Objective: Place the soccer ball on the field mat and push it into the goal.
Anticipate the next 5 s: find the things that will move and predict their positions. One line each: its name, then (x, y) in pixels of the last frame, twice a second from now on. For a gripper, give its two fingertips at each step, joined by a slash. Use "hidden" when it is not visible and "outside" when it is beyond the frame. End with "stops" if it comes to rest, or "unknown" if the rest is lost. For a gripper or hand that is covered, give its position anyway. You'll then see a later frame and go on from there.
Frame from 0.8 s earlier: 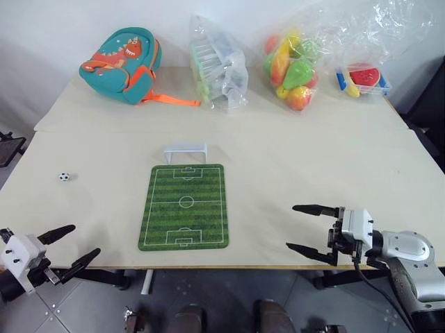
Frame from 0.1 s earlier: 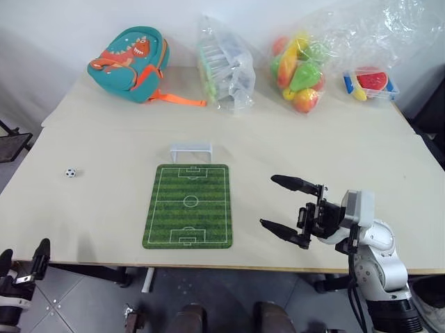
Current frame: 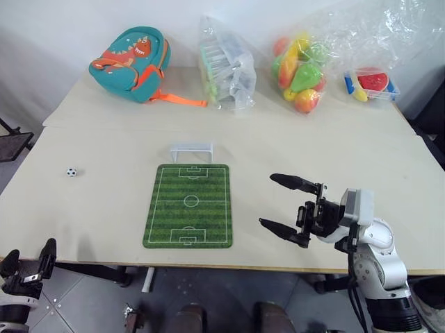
small black and white soccer ball: (72, 172) (60, 178) (61, 173) (61, 169) (109, 172) (170, 223) (181, 233) (183, 231) (184, 231) (184, 234) (184, 231)
left gripper: (17, 250)/(53, 239) (17, 173)/(54, 163) (34, 168)/(61, 161) (50, 163)/(68, 160) (115, 165)/(122, 172) (180, 217)/(180, 229) (191, 229)/(192, 241) (193, 225)/(193, 243) (187, 219)/(187, 242) (168, 238)/(169, 255) (160, 271)/(160, 276)
right gripper: (270, 176)/(259, 219) (268, 178)/(259, 219) (269, 175)/(258, 215) (269, 172)/(257, 212) (289, 174)/(279, 215) (288, 213)/(291, 262) (283, 215)/(285, 263) (280, 211)/(280, 258) (277, 211)/(277, 258) (276, 209)/(276, 254) (278, 202)/(275, 244)

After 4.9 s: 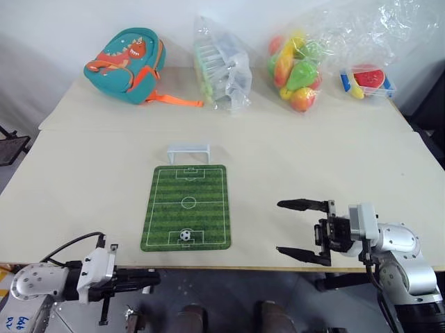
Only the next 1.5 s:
small black and white soccer ball: (185, 235) (182, 213) (179, 190) (181, 165)
left gripper: (160, 275)/(160, 280) (160, 252)/(161, 257) (160, 229)/(162, 233) (147, 213)/(149, 217)
right gripper: (277, 204)/(276, 247) (281, 195)/(273, 234) (285, 186)/(271, 222) (286, 182)/(267, 216)

